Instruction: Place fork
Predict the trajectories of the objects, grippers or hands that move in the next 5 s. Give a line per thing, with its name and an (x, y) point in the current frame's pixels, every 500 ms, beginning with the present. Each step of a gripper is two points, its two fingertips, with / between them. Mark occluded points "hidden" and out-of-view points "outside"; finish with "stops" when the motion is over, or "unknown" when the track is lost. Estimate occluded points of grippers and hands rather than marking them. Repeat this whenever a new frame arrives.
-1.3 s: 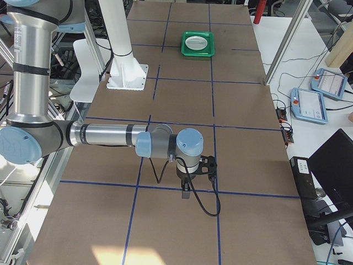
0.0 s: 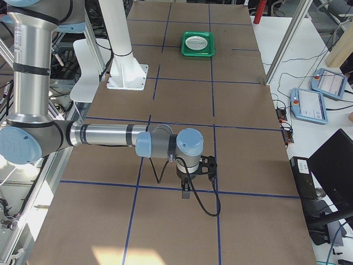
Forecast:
pale plastic fork: (196, 43) (196, 43) (196, 43) (196, 43) (196, 43) (196, 43) (196, 43) (198, 39) (200, 34) stops
right gripper: outside outside outside (195, 42)/(195, 40) (194, 43)/(194, 41) (194, 44)/(194, 42) (193, 44)/(193, 43) (195, 40)/(195, 39) (198, 35)/(198, 34) stops

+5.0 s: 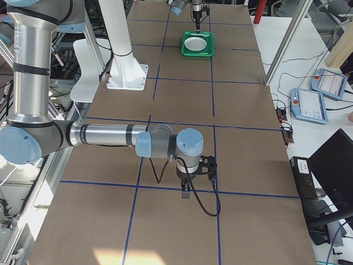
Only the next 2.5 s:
right gripper: (198, 34)/(198, 32) (198, 27)/(198, 25) (197, 20)/(197, 18) outside outside outside

